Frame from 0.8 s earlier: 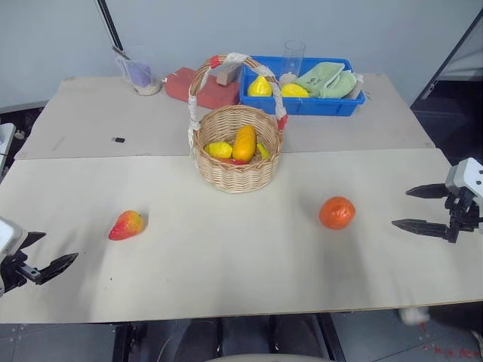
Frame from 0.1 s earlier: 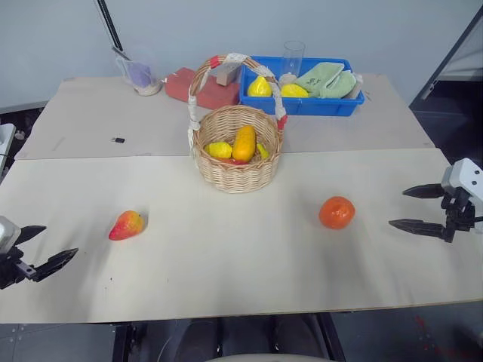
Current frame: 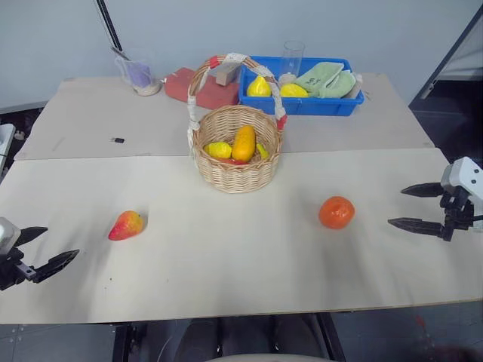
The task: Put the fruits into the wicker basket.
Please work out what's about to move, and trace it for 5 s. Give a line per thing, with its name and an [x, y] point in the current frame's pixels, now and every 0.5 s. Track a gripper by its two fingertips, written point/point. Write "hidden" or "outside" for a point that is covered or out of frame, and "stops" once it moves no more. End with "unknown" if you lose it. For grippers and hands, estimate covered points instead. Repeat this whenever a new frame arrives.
red-yellow pear: [127, 225] [127, 225] [130, 224] [163, 179] [224, 156] [260, 153] [260, 153] [254, 153] [259, 153] [254, 152] [254, 152]
orange: [337, 213] [337, 213] [337, 213] [337, 213] [337, 213] [337, 213] [339, 212] [301, 190] [240, 123] [228, 141] [227, 144]
left gripper: [48, 228]/[79, 250] [82, 220]/[109, 240] [122, 213]/[147, 229] [161, 168]/[186, 183] [223, 115]/[246, 143] [238, 134]/[251, 173] [236, 191]/[240, 235] [198, 173]/[214, 210] [177, 154]/[202, 183] [178, 148]/[205, 176] [186, 145]/[212, 175]
right gripper: [401, 192]/[388, 221] [344, 176]/[341, 215] [298, 166]/[299, 210] [296, 161]/[294, 207] [309, 143]/[294, 183] [337, 166]/[320, 198] [345, 198]/[327, 223] [308, 175]/[291, 202] [248, 112]/[224, 136] [273, 125]/[249, 154] [280, 118]/[261, 132]

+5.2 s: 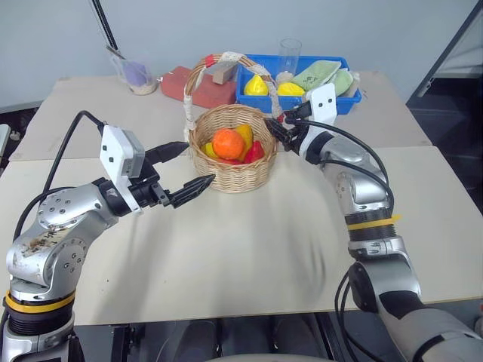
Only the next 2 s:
red-yellow pear: [254, 152] [270, 145] [309, 143] [324, 147] [326, 147]
orange: [228, 144] [240, 130] [280, 124] [299, 125] [301, 125]
wicker basket: [234, 135] [258, 125] [301, 122] [319, 125] [321, 126]
left gripper: [189, 144]/[215, 175] [195, 140]/[221, 172] [201, 138]/[227, 171] [170, 159]/[195, 189] [123, 190]/[149, 216]
right gripper: [281, 114]/[264, 120] [304, 111]/[293, 113] [349, 115]/[339, 114] [373, 124]/[350, 136] [383, 147]/[355, 170]

